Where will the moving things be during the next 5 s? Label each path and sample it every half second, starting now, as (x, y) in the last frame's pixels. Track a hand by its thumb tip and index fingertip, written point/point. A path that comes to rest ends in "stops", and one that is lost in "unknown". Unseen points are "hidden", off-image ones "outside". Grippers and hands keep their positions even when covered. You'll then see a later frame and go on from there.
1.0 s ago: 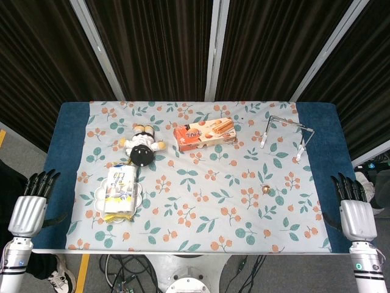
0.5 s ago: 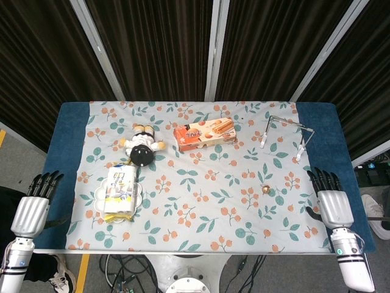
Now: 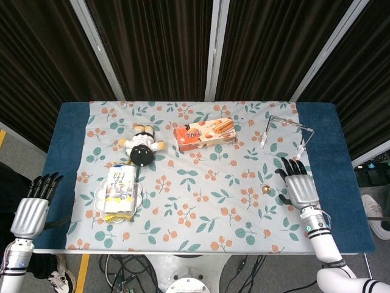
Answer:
small golden bell: (266, 189) (266, 189) (266, 189) (266, 189) (266, 189) (266, 189) (266, 189) (266, 189) (255, 187) (262, 183) (264, 187)
right robot hand: (279, 195)/(275, 172) (272, 193)/(269, 177) (268, 191)/(266, 181) (267, 190)/(266, 184) (267, 189)/(266, 185) (268, 189)/(267, 186) (268, 188)/(267, 187) (268, 188)/(267, 186) (258, 187)/(257, 185) (265, 183)/(264, 181) (268, 187)/(266, 185)

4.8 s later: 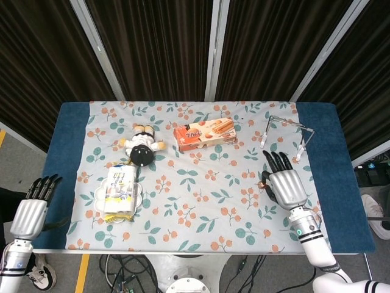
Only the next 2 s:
small golden bell: (261, 185) (268, 190) (273, 194) stops
right robot hand: (265, 185)/(264, 183) (272, 190)/(270, 188) (276, 194)/(275, 192) (280, 196)/(277, 185) (283, 197)/(277, 174)

